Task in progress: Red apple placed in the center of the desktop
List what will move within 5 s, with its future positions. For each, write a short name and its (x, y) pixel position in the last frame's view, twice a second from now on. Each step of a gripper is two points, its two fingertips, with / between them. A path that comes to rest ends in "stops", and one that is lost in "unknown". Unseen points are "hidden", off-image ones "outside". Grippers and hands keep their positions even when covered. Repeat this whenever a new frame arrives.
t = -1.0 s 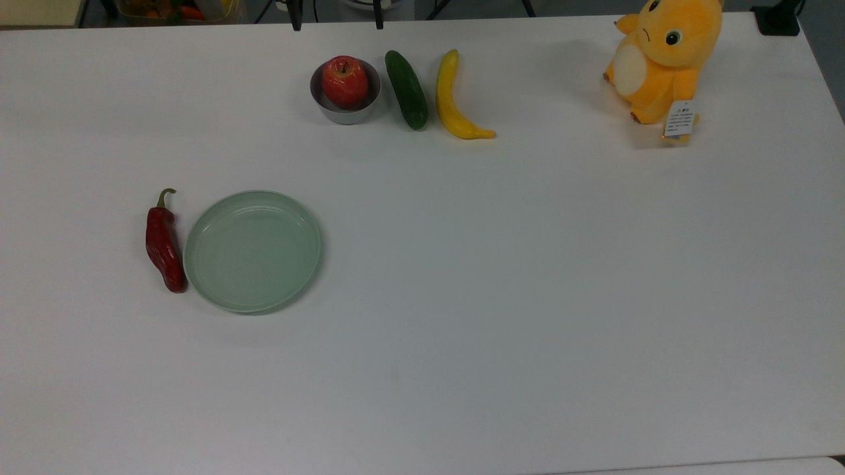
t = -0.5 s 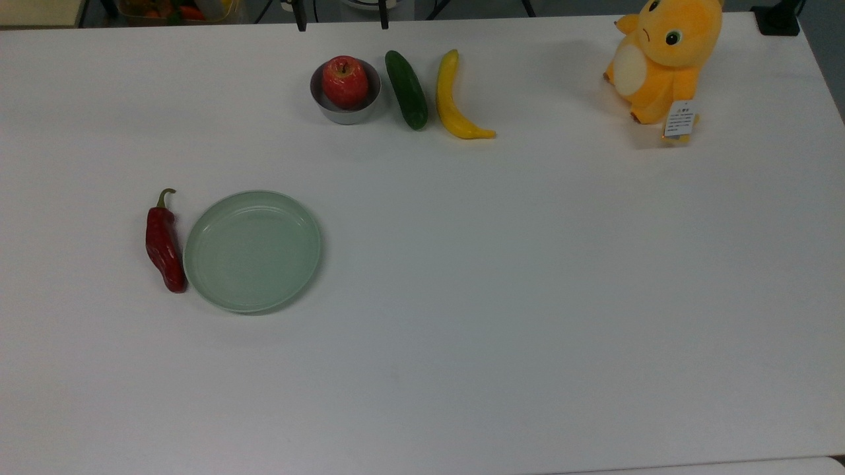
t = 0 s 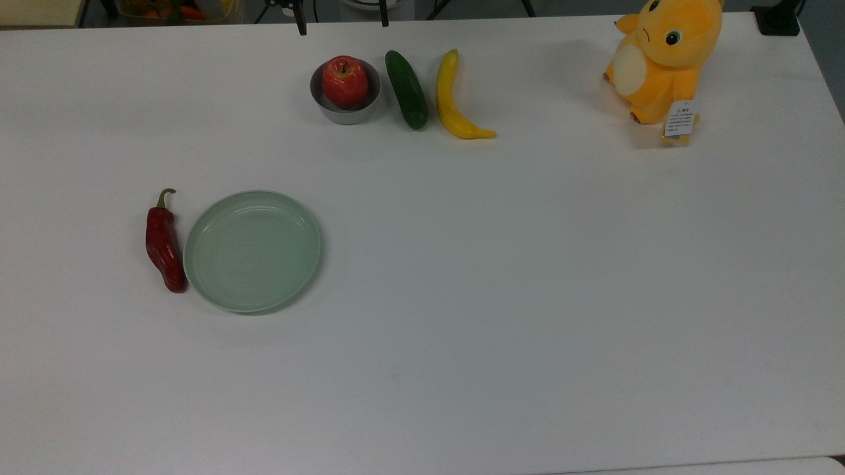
red apple: (345, 82) (345, 82) (345, 82) (345, 82) (345, 82) (345, 83) (344, 80) (334, 41) (345, 21) (352, 63) (356, 158)
gripper: (306, 29)/(379, 22) (308, 20)/outside (322, 13)/outside (322, 45)/(371, 19) (314, 77)/(360, 53) (323, 89)/(357, 69) (324, 86)/(355, 69) (313, 43)/(347, 27) outside (326, 50)/(372, 37) (329, 152)/(374, 147)

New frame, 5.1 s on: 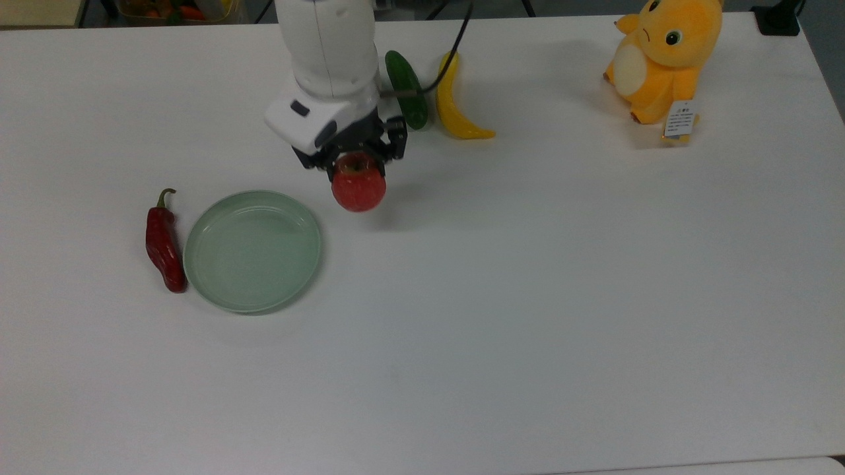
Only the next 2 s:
red apple: (358, 182) (378, 222) (377, 230) stops
gripper: (335, 177)/(379, 172) (356, 216)/(397, 213) (347, 216)/(405, 211) (342, 185)/(406, 180) (317, 33)/(390, 35)

